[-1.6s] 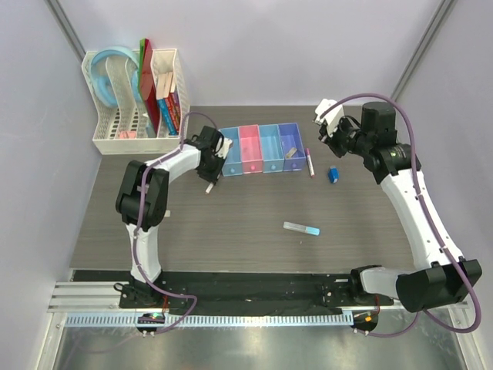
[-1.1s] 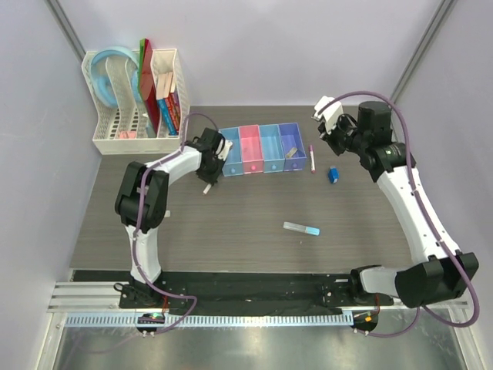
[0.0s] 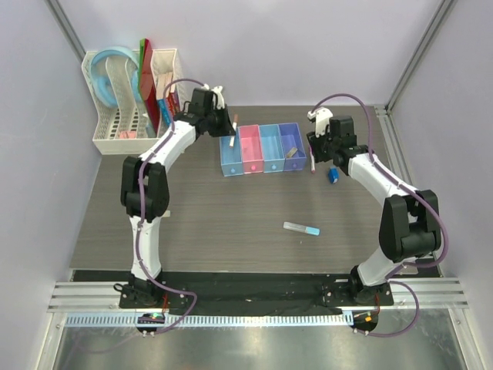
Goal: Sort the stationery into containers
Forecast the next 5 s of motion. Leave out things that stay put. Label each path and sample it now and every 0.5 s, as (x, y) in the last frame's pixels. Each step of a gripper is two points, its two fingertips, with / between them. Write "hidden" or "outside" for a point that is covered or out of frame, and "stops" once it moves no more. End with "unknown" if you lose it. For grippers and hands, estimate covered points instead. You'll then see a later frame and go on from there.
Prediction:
orange-capped white marker: (233, 131) (233, 133) (233, 138) (234, 148) stops
pink-capped white marker: (312, 158) (312, 158) (311, 158) (310, 157) (310, 158) (328, 158) (354, 158) (382, 160) (392, 161) stops
robot's left gripper: (234, 132)/(235, 132) (235, 135)/(235, 135) (234, 138)/(234, 138) (227, 142)/(234, 141) (217, 134)/(226, 133) (203, 126)/(212, 126) (176, 150)/(185, 150) (173, 160)/(182, 160) (170, 154)/(179, 154) (169, 156)/(178, 156) (161, 147)/(172, 147)
robot's right gripper: (313, 153)/(322, 148) (307, 157)/(316, 153) (306, 160)/(314, 157) (307, 158)/(312, 156) (310, 158)/(310, 158) (315, 152)/(315, 152) (316, 135)/(326, 133) (366, 143)/(390, 148) (380, 158)/(401, 165) (378, 161)/(395, 166) (382, 165)/(395, 168)

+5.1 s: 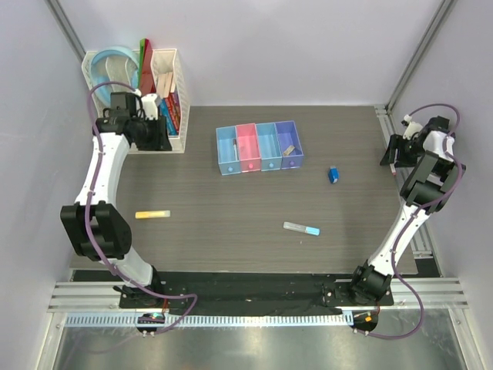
robot's left gripper: (160, 148)/(171, 148) (156, 142)/(167, 142) (152, 141)/(164, 141) (150, 140)/(163, 140) (150, 142)/(163, 141) (151, 146)/(163, 146) (151, 148)/(164, 148) stops
robot's right gripper: (382, 165)/(394, 167) (382, 166)/(392, 167) (388, 167)/(390, 167) (383, 169)/(390, 169) (384, 169)/(391, 169) (387, 169)/(400, 170) (396, 164)/(409, 165) (399, 164)/(413, 165) (399, 164)/(413, 164) (396, 161)/(410, 161) (390, 163)/(404, 162)

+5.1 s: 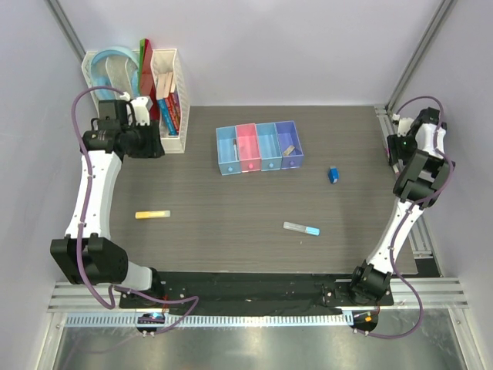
pink-capped white marker: (392, 160) (392, 160) (391, 160) (391, 160) (391, 160) (391, 161) (394, 156) (392, 136) (339, 110) (289, 109) (272, 119)
robot's left gripper: (151, 151)/(164, 152) (151, 152)/(164, 152) (151, 152)/(164, 152) (149, 150)/(162, 150) (148, 149)/(162, 150) (149, 152)/(162, 153) (150, 152)/(164, 153) (152, 157)/(165, 158) (155, 168)/(169, 169) (151, 167)/(176, 170) (151, 167)/(176, 172)
robot's right gripper: (389, 165)/(402, 164) (388, 165)/(398, 164) (388, 165)/(393, 164) (389, 165)/(392, 165) (390, 165)/(392, 165) (390, 166)/(393, 166) (393, 160)/(396, 160) (393, 141)/(396, 140) (333, 113)/(335, 112) (290, 116)/(292, 115) (273, 126)/(275, 125)

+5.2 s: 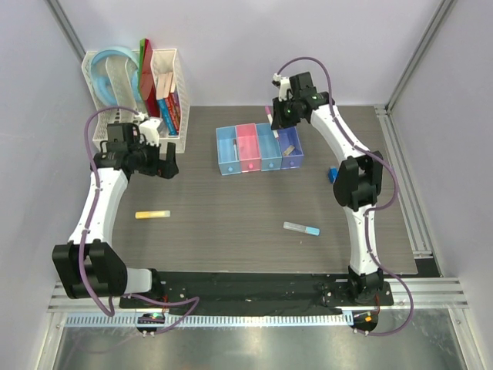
pink-capped white marker: (272, 122) (272, 125) (272, 125) (269, 124) (259, 129) (247, 135) (241, 133) (233, 133) (229, 138) stops
robot's left gripper: (154, 164)/(178, 170) (157, 163)/(180, 169) (158, 163)/(181, 169) (157, 162)/(181, 168) (158, 163)/(181, 170) (160, 167)/(182, 176) (161, 172)/(183, 181) (162, 176)/(183, 186) (162, 179)/(183, 189) stops
robot's right gripper: (272, 128)/(275, 128) (272, 132)/(274, 131) (272, 131)/(274, 130) (271, 130)/(273, 130) (259, 136)/(261, 135) (247, 142)/(249, 142) (242, 139)/(244, 139) (233, 140)/(235, 139) (229, 145)/(231, 144) stops

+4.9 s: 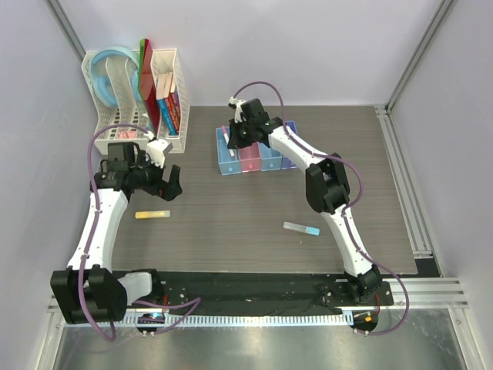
yellow highlighter: (153, 214) (153, 214) (153, 214) (153, 214) (153, 214) (153, 214) hidden hidden (153, 210) (156, 205) (161, 201)
robot's left gripper: (160, 179)/(181, 190) (159, 180)/(181, 191) (159, 180)/(181, 191) (157, 184)/(177, 199) (156, 208)/(171, 225) (148, 210)/(168, 222) (143, 222)/(165, 229) (147, 227)/(169, 232) (147, 215)/(170, 219) (151, 206)/(174, 213) (156, 205)/(177, 212)
robot's right gripper: (229, 147)/(231, 147) (229, 148)/(231, 147) (226, 148)/(231, 147) (229, 151)/(237, 146) (272, 154)/(283, 145) (315, 195)/(325, 187) (313, 209)/(321, 197) (310, 210)/(317, 198) (309, 210)/(316, 197) (308, 209)/(315, 196) (307, 224)/(314, 212)

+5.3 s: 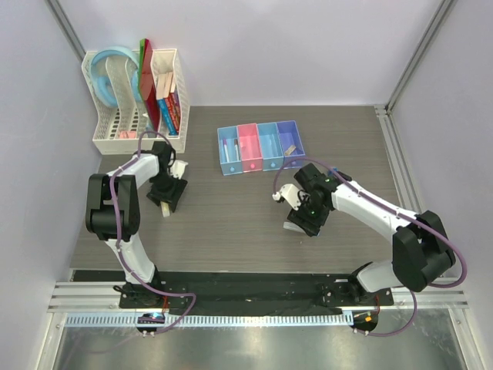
yellow highlighter: (164, 200) (170, 200) (177, 196) (203, 156) (238, 137) (249, 137) (250, 144) stops
blue highlighter: (301, 228) (301, 228) (301, 229) (301, 230) (301, 225) hidden hidden hidden (275, 178) stops
robot's left gripper: (161, 206)/(175, 210) (167, 207)/(171, 209) (172, 205)/(176, 207) (199, 164)/(202, 165) (246, 141)/(248, 140) (250, 144)/(253, 142) (250, 137)/(257, 134) (252, 156)/(255, 151) (267, 173)/(269, 175) (265, 176)/(266, 179) (267, 181)/(267, 182)
robot's right gripper: (309, 235)/(315, 223) (310, 240)/(315, 227) (308, 240)/(312, 228) (309, 236)/(311, 232) (308, 232)/(311, 227) (304, 215)/(307, 210) (307, 202)/(309, 197) (306, 184)/(308, 178) (289, 179)/(289, 173) (284, 176)/(284, 170) (282, 176)/(282, 171)

